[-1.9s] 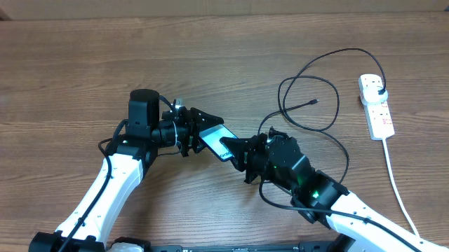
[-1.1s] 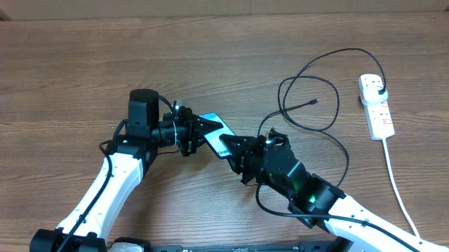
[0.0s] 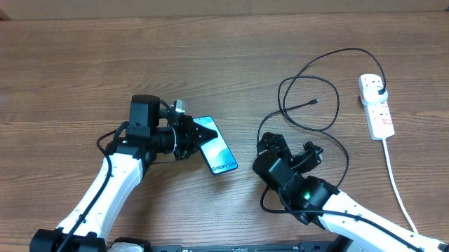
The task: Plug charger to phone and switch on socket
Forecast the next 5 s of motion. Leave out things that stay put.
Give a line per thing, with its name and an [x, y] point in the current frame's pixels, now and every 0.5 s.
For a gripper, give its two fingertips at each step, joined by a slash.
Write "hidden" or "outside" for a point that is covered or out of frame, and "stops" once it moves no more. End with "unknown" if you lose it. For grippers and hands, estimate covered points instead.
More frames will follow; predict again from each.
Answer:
Galaxy smartphone: [215, 145] [215, 153] [214, 155] [214, 155] [214, 155] [218, 153] [219, 129] [220, 114] [221, 110] [225, 110] [229, 113]
black charger cable: [314, 120] [314, 120] [314, 120] [314, 120] [314, 120] [314, 122] [316, 124] [313, 134] [308, 138] stops
robot's left gripper: [215, 135]/[215, 135] [217, 143]/[217, 143] [215, 144]/[215, 144] [215, 146]/[215, 146] [215, 146]/[215, 146] [221, 143]/[221, 142] [226, 116]/[226, 116] [228, 103]/[228, 103] [229, 102]/[229, 102] [234, 100]/[234, 100] [236, 103]/[236, 103]
robot's right gripper: [268, 137]/[281, 163] [296, 111]/[307, 131] [303, 92]/[315, 107] [297, 100]/[306, 113] [300, 106]/[300, 107] [301, 104]/[301, 104] [312, 113]/[312, 113] [255, 173]/[255, 173] [242, 183]/[242, 183] [233, 178]/[233, 178] [233, 175]/[233, 175]

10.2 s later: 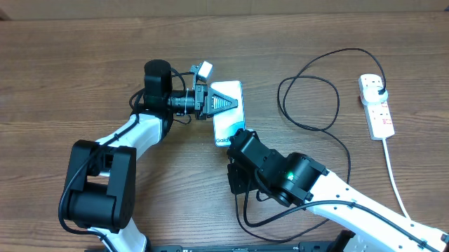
robot's right gripper: [234, 174]/[234, 174] [234, 174]/[234, 174] [235, 174]/[235, 174] [235, 173]/[235, 173] [232, 172]/[232, 172] [229, 167]/[232, 166] [227, 165]/[234, 163] [226, 161]/[232, 160] [226, 160]/[230, 160] [226, 164]/[226, 164] [225, 161]/[225, 161]

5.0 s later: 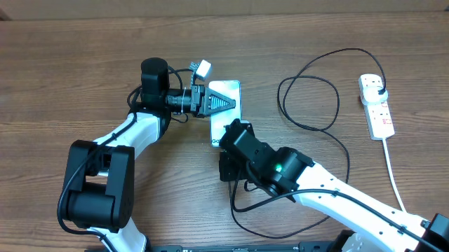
Galaxy smartphone: [225, 113] [228, 111] [255, 114] [248, 118] [222, 126] [226, 137] [224, 137] [220, 134] [222, 133] [224, 133] [228, 134]
robot's left gripper: [235, 105]/[235, 105] [237, 101]/[237, 101] [264, 104]/[264, 104] [247, 109]/[247, 109] [228, 119]/[228, 118] [230, 131]/[238, 128] [226, 131]/[243, 125] [218, 129]/[239, 124] [221, 127]/[245, 126] stops
robot's right gripper: [225, 161]/[225, 161] [215, 148]/[234, 148] [277, 151]/[316, 157] [332, 177]/[370, 182] [319, 170]/[355, 179] [317, 172]/[353, 181] [317, 172]/[353, 181] [317, 171]/[352, 180] [316, 170]/[352, 179] [316, 167]/[350, 176] [316, 167]/[350, 176]

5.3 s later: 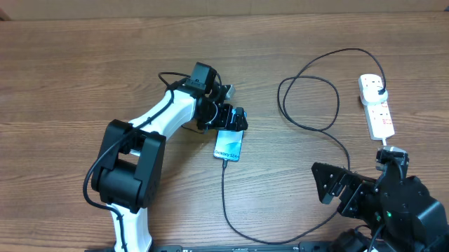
robot's left gripper: [218, 128]/[244, 128] [207, 135]/[235, 135] [177, 130]/[213, 132] [139, 163]/[180, 158] [140, 163]/[180, 158] [138, 163]/[178, 157] [118, 164]/[157, 150] [97, 171]/[136, 149] [96, 171]/[135, 149] [91, 176]/[129, 153] [74, 194]/[111, 171]
robot's right gripper: [316, 167]/[350, 176] [318, 167]/[353, 175] [348, 164]/[357, 168] [326, 132]/[326, 132] [390, 110]/[390, 110] [396, 98]/[396, 98] [395, 104]/[395, 104] [393, 104]/[393, 104] [384, 106]/[384, 106] [377, 111]/[377, 111] [411, 67]/[411, 67]

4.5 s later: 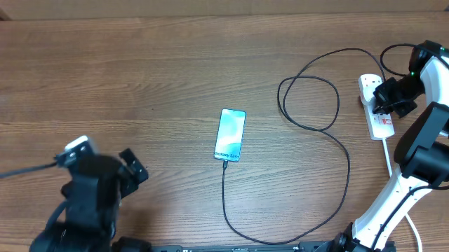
robot's left gripper: [91, 176]/[129, 153] [74, 194]/[111, 171] [53, 222]/[85, 194] [52, 241]/[83, 214] [51, 237]/[80, 210] [90, 158]/[121, 145] [117, 149]/[149, 142] [123, 149]/[158, 147] stops
robot's right gripper: [377, 111]/[377, 111] [411, 67]/[411, 67] outside outside outside outside outside outside outside outside [409, 249]/outside

